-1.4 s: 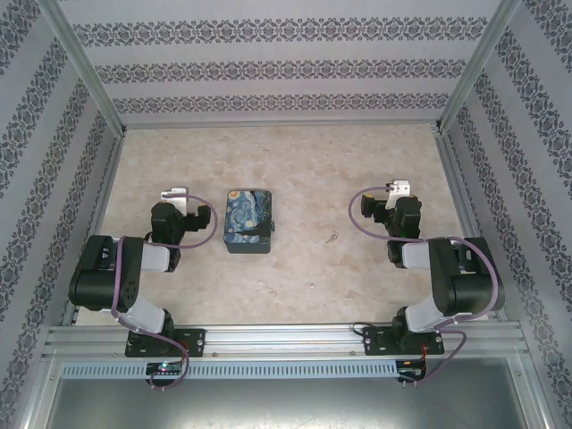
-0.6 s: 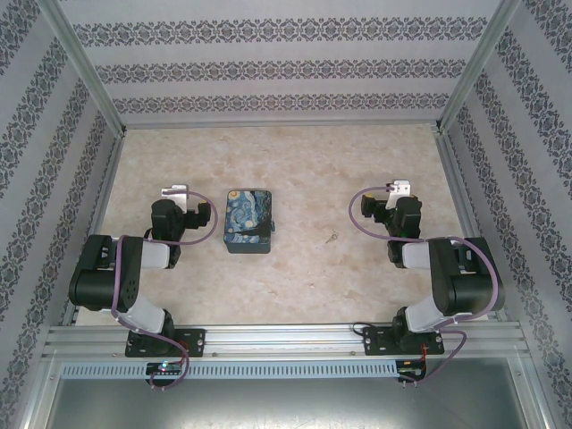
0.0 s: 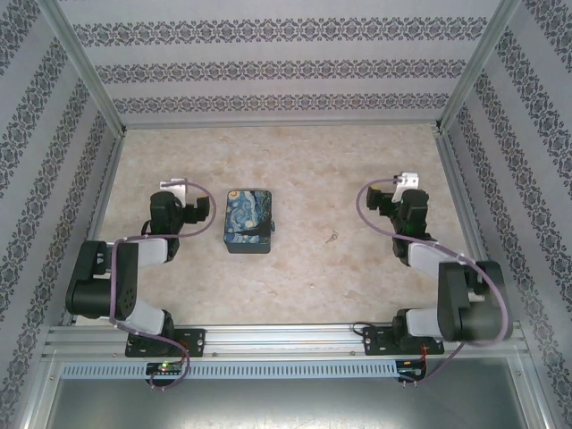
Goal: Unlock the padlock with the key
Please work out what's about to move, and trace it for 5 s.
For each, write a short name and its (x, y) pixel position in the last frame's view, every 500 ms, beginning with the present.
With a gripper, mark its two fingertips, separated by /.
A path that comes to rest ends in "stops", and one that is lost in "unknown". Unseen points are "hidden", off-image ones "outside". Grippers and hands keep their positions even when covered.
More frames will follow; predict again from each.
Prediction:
Starry Night tin box: (248, 221) (250, 221) (251, 221) (255, 219) (258, 215) (258, 215) (259, 215) (261, 215) (265, 215) (273, 215) (276, 215)
small blue padlock: (273, 227) (274, 229) (275, 230) (275, 231) (273, 236) (273, 236) (272, 236) (271, 237) (271, 237) (275, 239) (277, 240)
robot's left gripper: (172, 196)/(202, 197) (169, 174)/(198, 167) (204, 192)/(226, 177) (258, 183)/(282, 173) (257, 177)/(281, 166) (220, 173)/(246, 159) (212, 224)/(237, 208) (225, 219)/(248, 202) (233, 207)/(255, 190) (245, 206)/(266, 190) (245, 205)/(265, 188)
robot's right gripper: (376, 187)/(407, 190) (376, 162)/(395, 175) (307, 196)/(321, 204) (254, 238)/(270, 241) (255, 242)/(272, 244) (291, 196)/(308, 203) (282, 183)/(297, 191) (279, 194)/(293, 202) (281, 205)/(295, 212) (287, 205)/(303, 214) (305, 187)/(328, 201)

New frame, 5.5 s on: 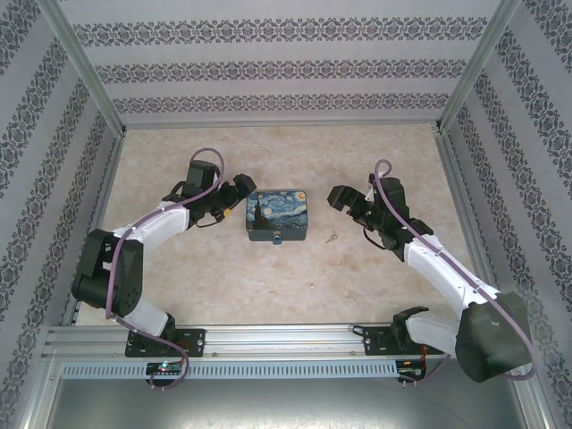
small silver key on ring: (333, 237) (333, 237) (333, 237) (333, 237) (333, 237) (333, 237) (333, 240) (333, 240) hidden hidden (319, 238)
robot's right gripper: (333, 194)/(354, 208) (335, 218)/(354, 227) (329, 229)/(344, 235) (330, 232)/(342, 236) (331, 234)/(340, 237) (332, 231)/(333, 231) (334, 231)/(335, 231) (331, 233)/(340, 237) (326, 237)/(335, 240) (323, 238)/(332, 241) (318, 232)/(326, 236)

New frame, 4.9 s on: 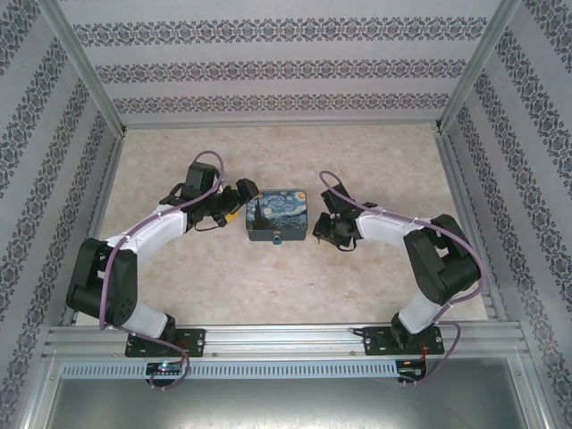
robot's right gripper: (319, 234)/(326, 237) (321, 223)/(329, 227) (321, 222)/(328, 224) (321, 230)/(329, 231) (331, 241)/(339, 242) (329, 236)/(338, 237) (320, 234)/(328, 236) (316, 229)/(324, 236) (315, 234)/(322, 241) stops

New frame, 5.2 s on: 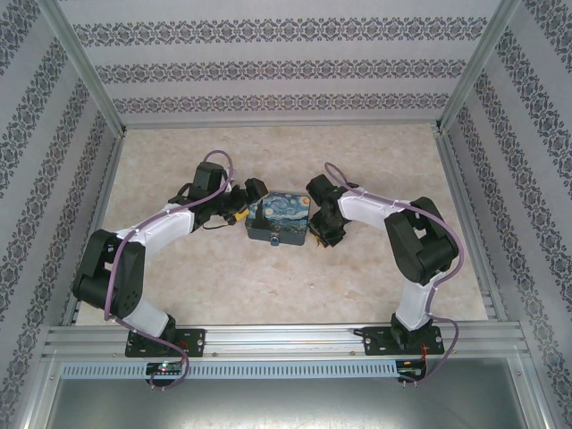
small silver key on ring: (318, 240) (317, 239) (319, 232) (316, 217) (301, 200) (278, 188) (273, 186) (273, 187) (272, 186) stops
robot's left gripper: (249, 211)/(268, 194) (249, 211)/(267, 194) (248, 213)/(267, 196) (240, 217)/(262, 200) (262, 209)/(275, 183) (276, 189)/(276, 159) (279, 182)/(276, 158) (278, 182)/(276, 162) (282, 187)/(280, 165) stops
robot's right gripper: (319, 239)/(322, 242) (321, 239)/(321, 240) (322, 227)/(322, 227) (320, 217)/(320, 217) (291, 180)/(292, 180) (275, 177)/(275, 178) (270, 181)/(271, 181) (274, 186)/(274, 186) (275, 181)/(275, 181) stops

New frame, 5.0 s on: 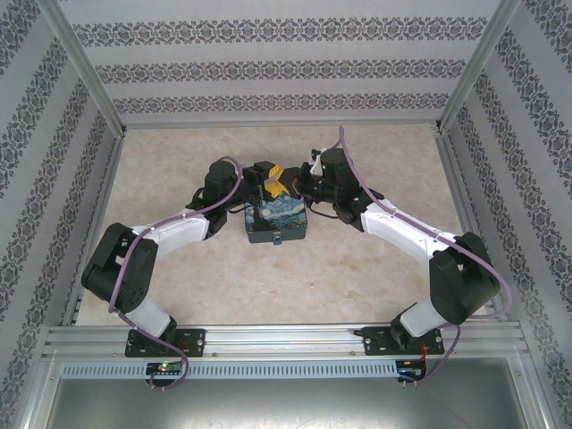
robot's left gripper: (282, 182)/(280, 169) (282, 181)/(281, 170) (282, 180)/(281, 172) (282, 178)/(281, 173) (282, 187)/(280, 168) (285, 179)/(282, 165) (285, 174)/(282, 164) (283, 174)/(281, 168) (281, 170)/(281, 170) (285, 161)/(285, 161) (277, 157)/(277, 157)
robot's right gripper: (277, 179)/(277, 180) (276, 179)/(277, 179) (277, 181)/(277, 181) (277, 181)/(277, 181) (278, 180)/(278, 180) (277, 178)/(277, 178) (276, 177)/(277, 178) (277, 177)/(277, 178) (277, 179)/(278, 180) (309, 187)/(316, 201) (304, 183)/(310, 194)

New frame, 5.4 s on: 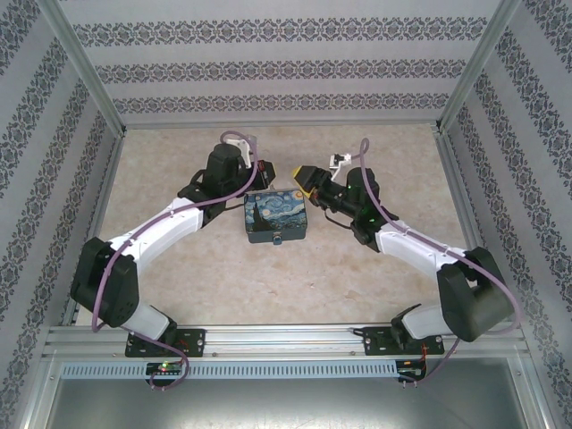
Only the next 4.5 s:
small silver key on ring: (272, 184) (273, 178) (275, 172) (276, 166) (276, 166) (275, 166) (275, 167) (277, 170) (281, 175) (287, 180)
robot's left gripper: (274, 169)/(274, 169) (276, 159)/(276, 159) (276, 155)/(276, 155) (276, 155)/(276, 155) (276, 157)/(276, 157) (276, 157)/(276, 157) (276, 157)/(276, 157) (275, 156)/(275, 156) (265, 161)/(275, 152) (249, 184)/(265, 173)
robot's right gripper: (293, 173)/(297, 181) (283, 165)/(284, 171) (278, 166)/(278, 170) (277, 165)/(277, 170) (280, 163)/(279, 167) (276, 166)/(276, 169) (274, 168)/(273, 171) (272, 171)/(272, 171) (279, 181)/(279, 181) (290, 182)/(290, 182)

